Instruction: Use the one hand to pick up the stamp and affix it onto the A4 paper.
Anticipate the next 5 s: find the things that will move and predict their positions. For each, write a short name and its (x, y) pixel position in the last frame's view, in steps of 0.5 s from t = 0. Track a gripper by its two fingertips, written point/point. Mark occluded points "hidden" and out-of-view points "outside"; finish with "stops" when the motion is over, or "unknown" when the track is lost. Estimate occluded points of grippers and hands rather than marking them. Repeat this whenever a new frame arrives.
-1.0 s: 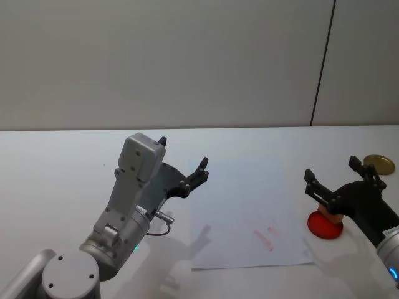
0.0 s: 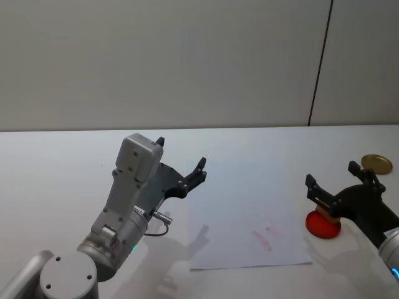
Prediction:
wooden block stamp: (331, 209) (331, 209) (331, 209) (331, 209) (332, 209) (321, 198) (299, 197) (290, 209) (284, 224) (282, 231) (284, 227)
robot's right gripper: (309, 179)/(349, 166) (315, 196)/(352, 182) (319, 209)/(353, 194) (323, 212)/(347, 201) (330, 211)/(339, 207) (325, 199)/(332, 195) (299, 197)/(306, 193) (288, 216)/(295, 212) (285, 231)/(292, 227) (285, 238)/(291, 233) (286, 235)/(292, 230)

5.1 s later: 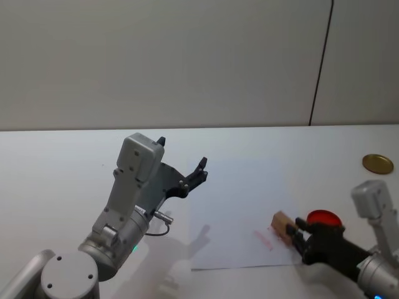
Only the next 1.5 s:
wooden block stamp: (284, 227) (307, 195) (323, 199) (325, 213)
robot's right gripper: (287, 229)/(294, 225) (309, 198)/(316, 194) (325, 201)/(332, 198) (326, 214)/(333, 211)

